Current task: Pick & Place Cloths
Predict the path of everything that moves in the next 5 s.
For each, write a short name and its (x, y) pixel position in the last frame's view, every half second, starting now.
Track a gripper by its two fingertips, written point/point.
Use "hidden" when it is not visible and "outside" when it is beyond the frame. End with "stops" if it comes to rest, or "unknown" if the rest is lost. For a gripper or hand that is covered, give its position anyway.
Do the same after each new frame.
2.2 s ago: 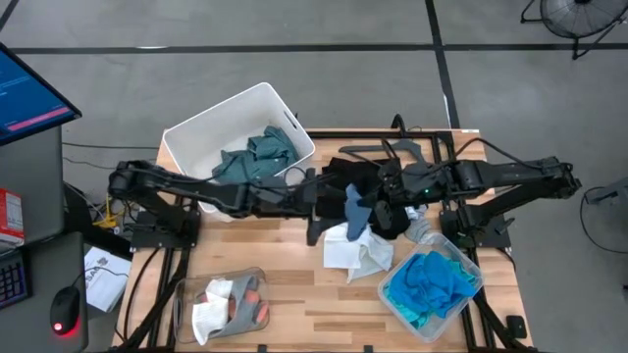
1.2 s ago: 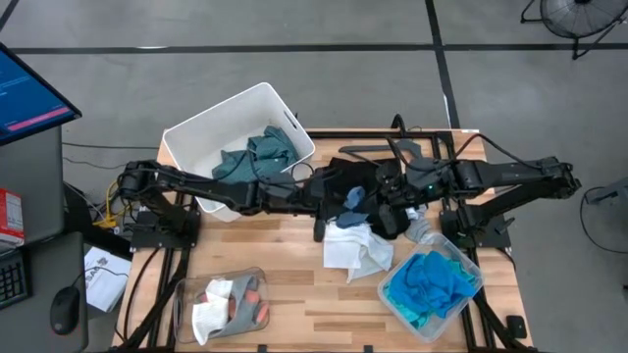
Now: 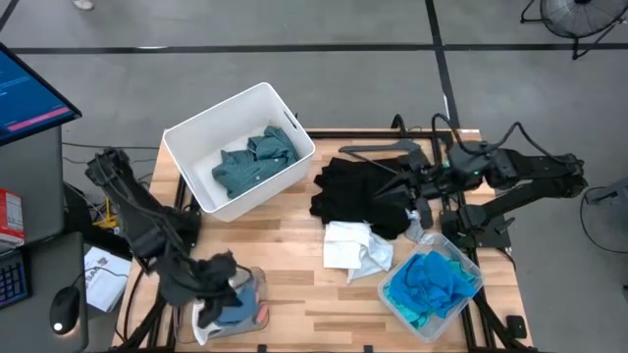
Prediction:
black garment: (360, 194) (360, 194) (360, 194) (360, 194) (360, 194) (360, 194) (359, 196) (355, 198) (352, 201) (355, 208) (352, 203)
robot's left gripper: (240, 305)/(240, 305) (236, 314)/(236, 314) (230, 297)/(231, 299) (225, 296)/(229, 311) (224, 281)/(229, 296) (243, 230)/(247, 243) (254, 215)/(260, 229) (292, 173)/(298, 194) (331, 176)/(336, 202) (355, 191)/(353, 216) (355, 194)/(355, 196)
robot's right gripper: (373, 199)/(373, 197) (363, 201)/(363, 198) (363, 201)/(363, 199) (366, 202)/(368, 195) (383, 192)/(392, 183) (380, 200)/(390, 190) (373, 195)/(373, 195) (361, 172)/(361, 172) (361, 180)/(361, 180) (340, 197)/(340, 197) (339, 195)/(339, 193)

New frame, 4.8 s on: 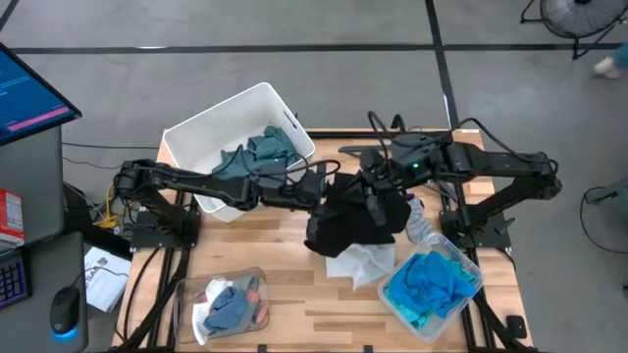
black garment: (355, 214) (348, 186) (263, 103) (220, 102) (249, 149) (260, 151) stops
white striped sock: hidden (396, 213) (396, 213) (396, 213) (396, 213) (396, 213) (396, 213) (396, 213) (389, 204) (377, 189) (364, 182)
gray sock with purple toe: (417, 220) (417, 220) (417, 220) (417, 220) (417, 220) (417, 220) (417, 220) (417, 220) (405, 220) (384, 220) (372, 221)
robot's left gripper: (355, 199)/(354, 205) (335, 163)/(335, 165) (223, 60)/(225, 62) (224, 85)/(226, 88) (241, 125)/(246, 129) (241, 134)/(256, 148) (248, 151)/(260, 164) (246, 143)/(252, 157) (246, 141)/(251, 154) (253, 136)/(251, 157) (318, 158)/(317, 181)
robot's right gripper: (335, 200)/(335, 200) (365, 178)/(364, 174) (398, 158)/(397, 154) (382, 174)/(382, 169) (371, 179)/(373, 175) (391, 182)/(397, 175) (400, 202)/(412, 191) (393, 219)/(405, 210) (395, 223)/(399, 220) (384, 205)/(384, 205) (366, 186)/(366, 186)

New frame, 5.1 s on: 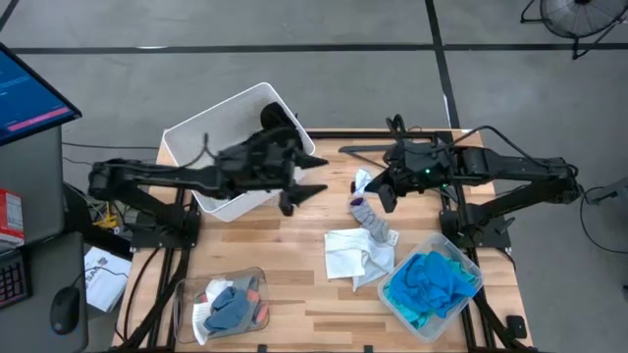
white striped sock: (361, 183) (350, 196) (344, 205) (341, 213) (323, 229) (260, 275) (247, 303) stops
robot's left gripper: (327, 163)/(326, 186) (343, 187)/(341, 210) (345, 194)/(342, 216) (346, 203)/(345, 209) (320, 231)/(320, 231) (254, 277)/(254, 277) (241, 307)/(241, 307) (245, 303)/(245, 307) (246, 294)/(247, 314) (242, 287)/(245, 306) (246, 231)/(249, 248)
robot's right gripper: (364, 188)/(364, 188) (356, 200)/(356, 200) (347, 206)/(347, 206) (346, 208)/(346, 208) (356, 210)/(356, 205) (366, 211)/(364, 204) (359, 216)/(359, 209) (367, 200)/(372, 192) (365, 209)/(376, 196) (364, 214)/(374, 202) (368, 221)/(373, 214)

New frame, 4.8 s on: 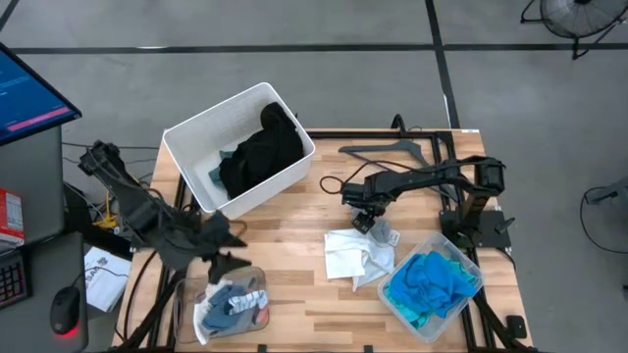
gray sock with purple toe: (373, 222) (361, 207) (349, 192) (339, 186) (331, 192) (327, 195) (298, 228) (256, 281) (241, 310) (245, 315) (246, 317)
robot's left gripper: (248, 249)/(251, 266) (246, 208)/(251, 225) (278, 182)/(282, 201) (325, 184)/(328, 202) (333, 187)/(336, 204) (335, 197)/(335, 198) (311, 230)/(311, 230) (246, 294)/(246, 294) (237, 321)/(237, 321) (238, 315)/(239, 320) (237, 303)/(239, 324)
robot's right gripper: (367, 220)/(376, 208) (368, 211)/(368, 211) (347, 177)/(347, 177) (339, 180)/(339, 180) (329, 195)/(329, 195) (329, 200)/(329, 198) (355, 189)/(353, 181) (371, 190)/(369, 180) (355, 213)/(356, 204) (356, 232)/(361, 218) (360, 245)/(364, 229)

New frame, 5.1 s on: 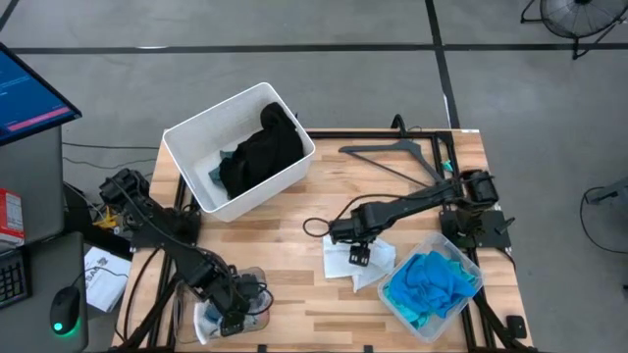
white cloth: (358, 258) (352, 229) (356, 211) (398, 236) (441, 262) (435, 266) (429, 270) (424, 271) (425, 271) stops
translucent square bin: (431, 287) (431, 287) (431, 287) (431, 287) (431, 287) (430, 285) (429, 282) (428, 279) (429, 278) (427, 274) (426, 272)
robot's left gripper: (238, 300)/(241, 321) (241, 293)/(242, 308) (246, 230)/(248, 239) (242, 205)/(244, 214) (247, 210)/(250, 220) (247, 205)/(251, 215) (247, 202)/(251, 211) (247, 186)/(255, 199) (252, 183)/(261, 195) (254, 178)/(262, 189) (283, 181)/(289, 199)
robot's right gripper: (359, 248)/(363, 231) (355, 235)/(356, 234) (366, 201)/(366, 201) (430, 233)/(430, 233) (453, 256)/(453, 255) (423, 286)/(423, 285) (421, 295)/(421, 295) (421, 278)/(424, 270) (422, 273)/(432, 265) (416, 273)/(426, 266) (417, 267)/(427, 259)

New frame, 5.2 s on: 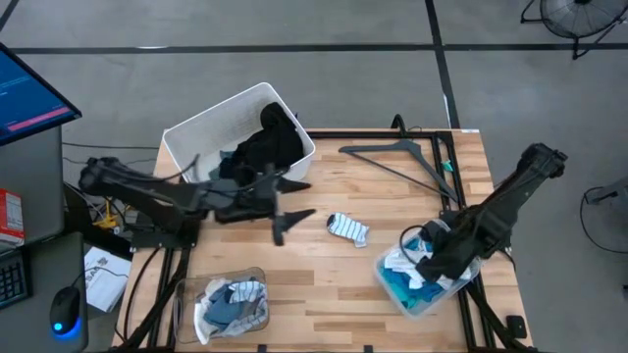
blue sock: (224, 309) (224, 309) (224, 309) (224, 309) (224, 309) (224, 309) (224, 309) hidden hidden (212, 310) (211, 309)
white striped sock: (347, 228) (347, 228) (348, 229) (349, 231) (349, 238) (334, 241) (263, 282) (237, 297) (227, 301) (222, 300) (219, 301)
robot's left gripper: (309, 186)/(314, 208) (358, 198)/(360, 219) (360, 216)/(362, 235) (350, 220)/(354, 237) (342, 229)/(346, 238) (342, 239)/(342, 239) (256, 267)/(256, 267) (234, 304)/(234, 304) (216, 298)/(216, 299) (211, 296)/(218, 306) (217, 253)/(213, 252)
robot's right gripper: (419, 270)/(430, 260) (419, 259)/(427, 250) (415, 260)/(423, 250) (411, 263)/(419, 253) (411, 263)/(419, 253) (411, 262)/(418, 253) (408, 261)/(414, 253) (404, 255)/(410, 247) (404, 255)/(410, 248) (404, 257)/(411, 246) (396, 246)/(394, 233)

